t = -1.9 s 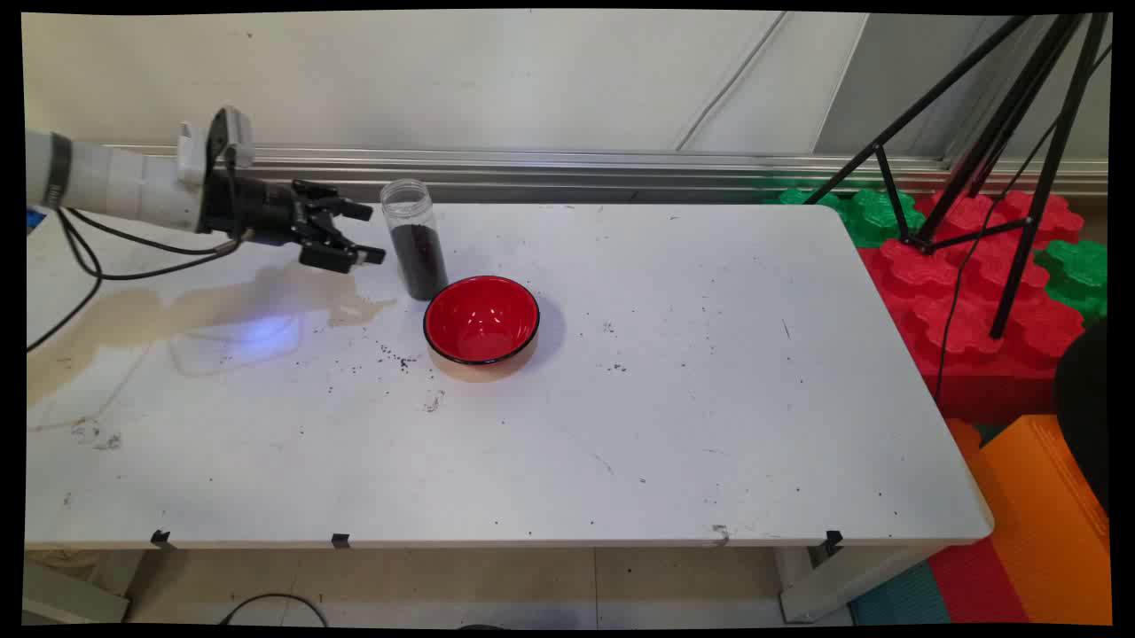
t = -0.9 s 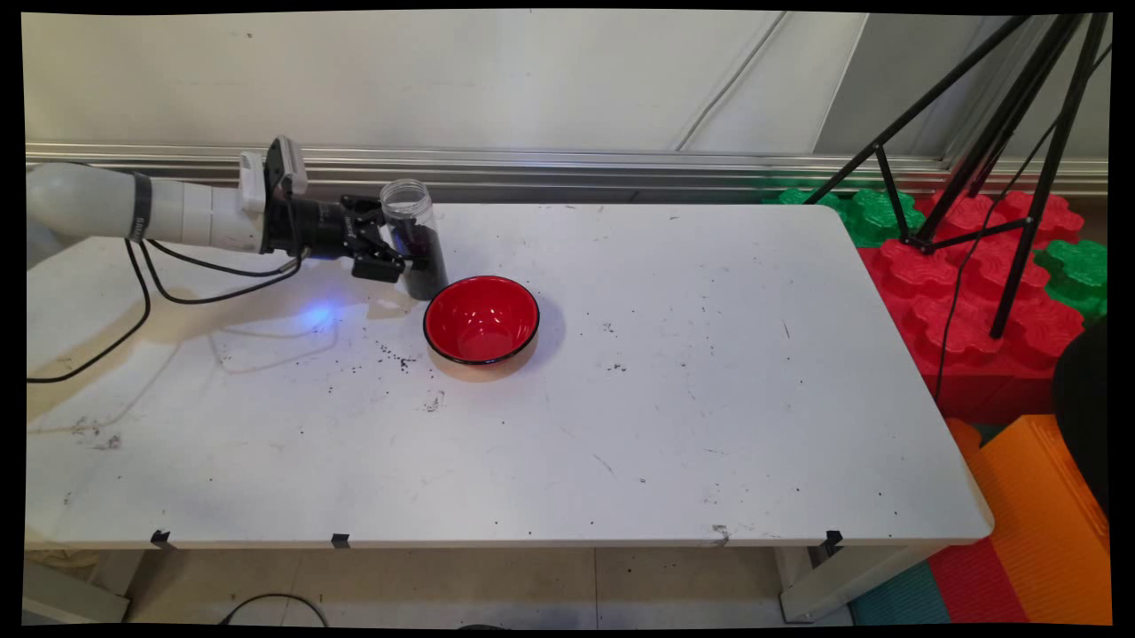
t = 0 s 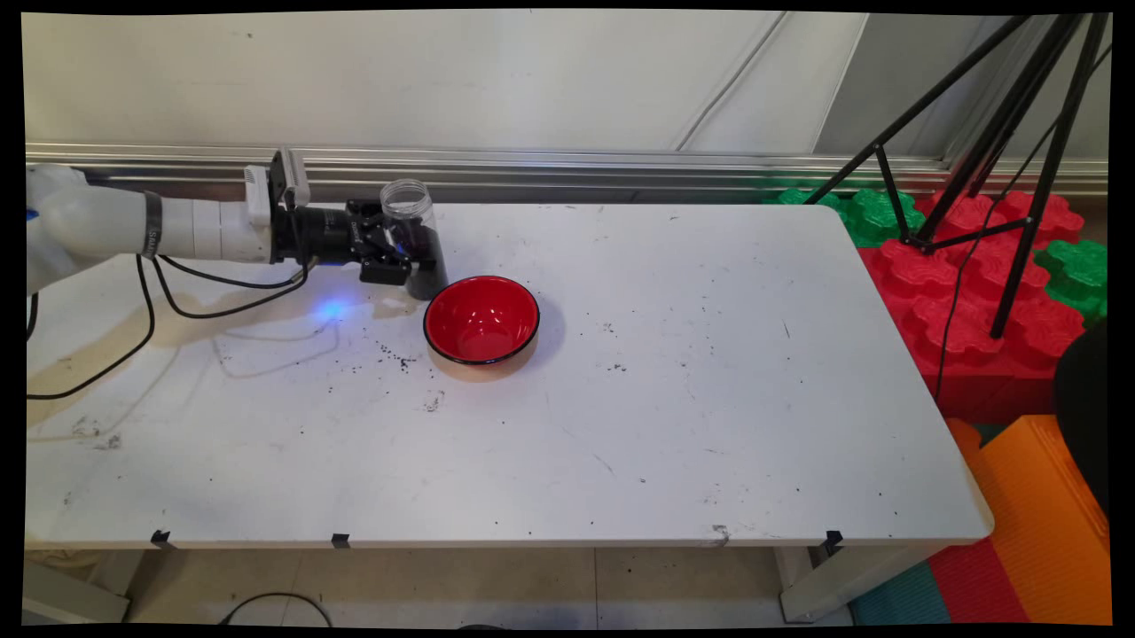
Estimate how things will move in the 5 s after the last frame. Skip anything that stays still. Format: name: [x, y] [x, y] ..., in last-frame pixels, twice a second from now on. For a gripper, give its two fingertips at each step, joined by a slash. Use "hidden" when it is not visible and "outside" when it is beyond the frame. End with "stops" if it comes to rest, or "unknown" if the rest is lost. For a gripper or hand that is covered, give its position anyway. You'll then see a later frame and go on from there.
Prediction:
clear jar of dark beans: [415, 243] [415, 243] [418, 241] [424, 234] [435, 218] [445, 207] [453, 210] [460, 216] [464, 225] stops
gripper: [436, 268]/[424, 225] [438, 269]/[426, 227] [440, 265]/[429, 229] [445, 257]/[435, 225] [455, 241]/[445, 209] [464, 231]/[455, 196] [472, 236]/[464, 191] [476, 239]/[475, 192] [477, 243]/[482, 200] [477, 244]/[492, 209] [479, 237]/[499, 213]

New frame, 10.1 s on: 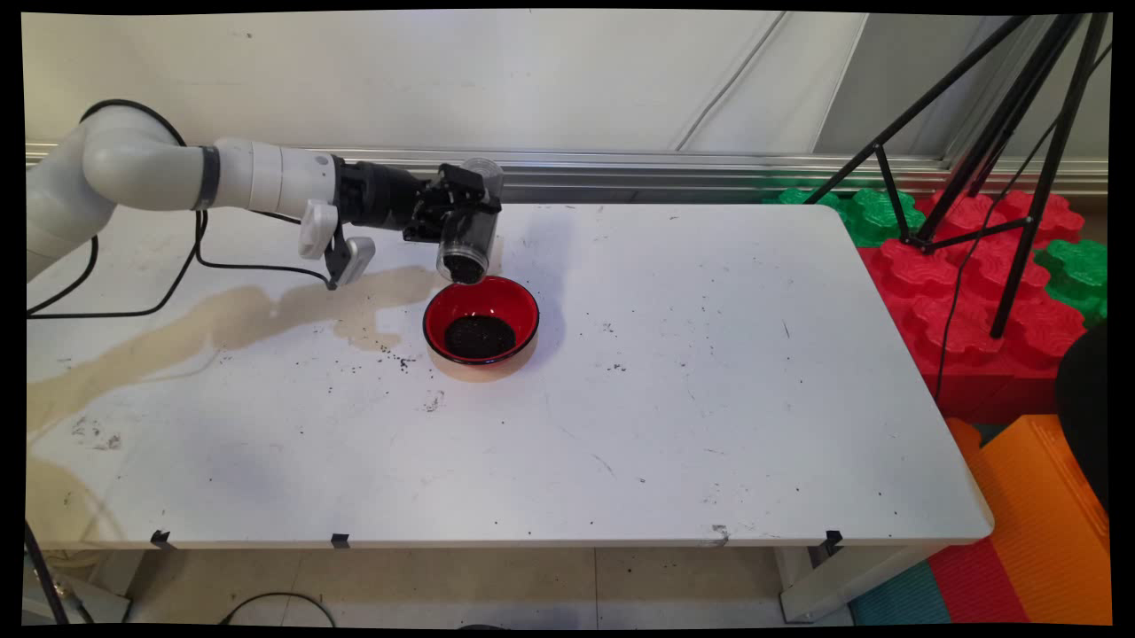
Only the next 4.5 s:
clear jar of dark beans: [472, 220] [465, 210] [460, 197] [458, 188] [459, 182] [465, 197] [473, 232] [483, 281] [493, 331] [503, 380]
gripper: [479, 225]/[498, 206] [474, 222]/[490, 194] [471, 217]/[483, 176] [472, 214]/[479, 168] [475, 213]/[476, 168] [485, 231]/[477, 185] [496, 263]/[483, 220] [502, 312]/[492, 271] [512, 362]/[504, 320] [521, 411]/[515, 369]

